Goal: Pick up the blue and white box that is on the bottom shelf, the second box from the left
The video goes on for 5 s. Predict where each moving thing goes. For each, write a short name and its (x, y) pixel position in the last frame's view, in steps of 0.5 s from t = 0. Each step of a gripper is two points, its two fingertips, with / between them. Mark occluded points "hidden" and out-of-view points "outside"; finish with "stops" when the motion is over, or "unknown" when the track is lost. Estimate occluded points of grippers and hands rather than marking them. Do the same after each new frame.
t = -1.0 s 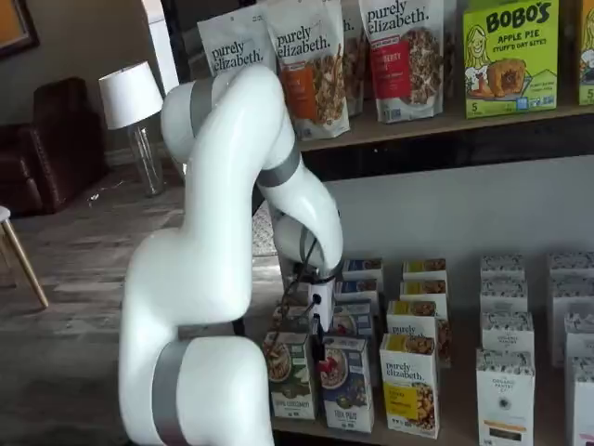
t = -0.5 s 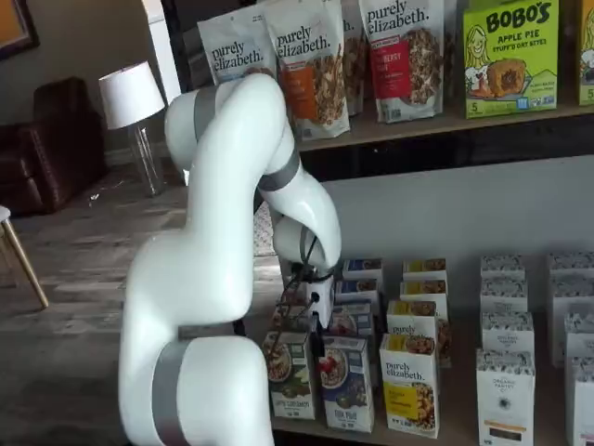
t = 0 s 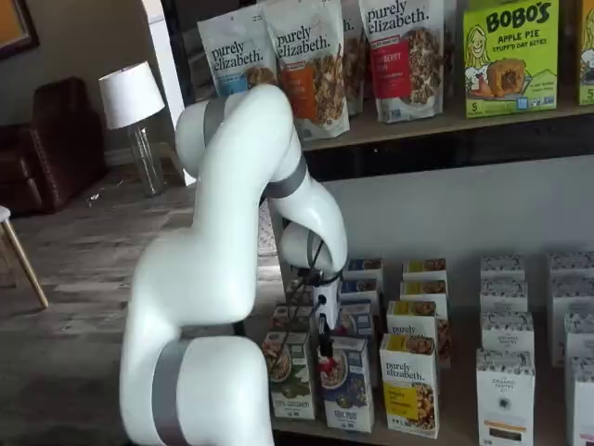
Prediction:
blue and white cereal box: (346, 384) (346, 384) (346, 384) (346, 384) (346, 384) (346, 384) (346, 384) (346, 383) (347, 383) (346, 386) (341, 395)
gripper: (327, 351)/(333, 322) (332, 353)/(338, 325) (335, 356)/(340, 328) (335, 360)/(341, 333) (337, 364)/(343, 338) (338, 365)/(343, 340) (338, 364)/(342, 345) (338, 363)/(342, 345) (338, 361)/(341, 348) (338, 363)/(341, 351) (334, 372)/(337, 359)

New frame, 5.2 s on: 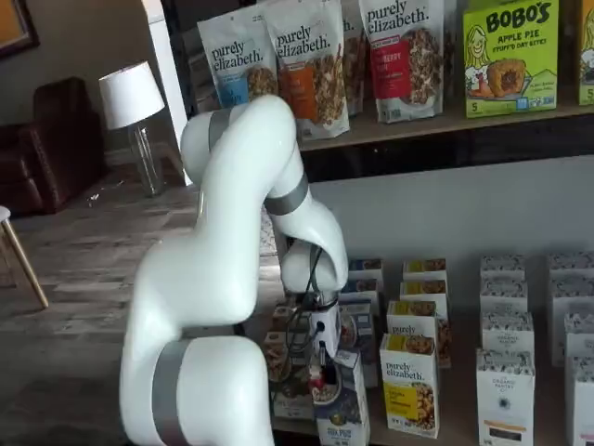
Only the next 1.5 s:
blue and white cereal box: (339, 399) (333, 405) (329, 403) (323, 393)
gripper: (331, 376)/(335, 362) (325, 382)/(328, 368) (321, 380)/(324, 365) (314, 369)/(318, 354)

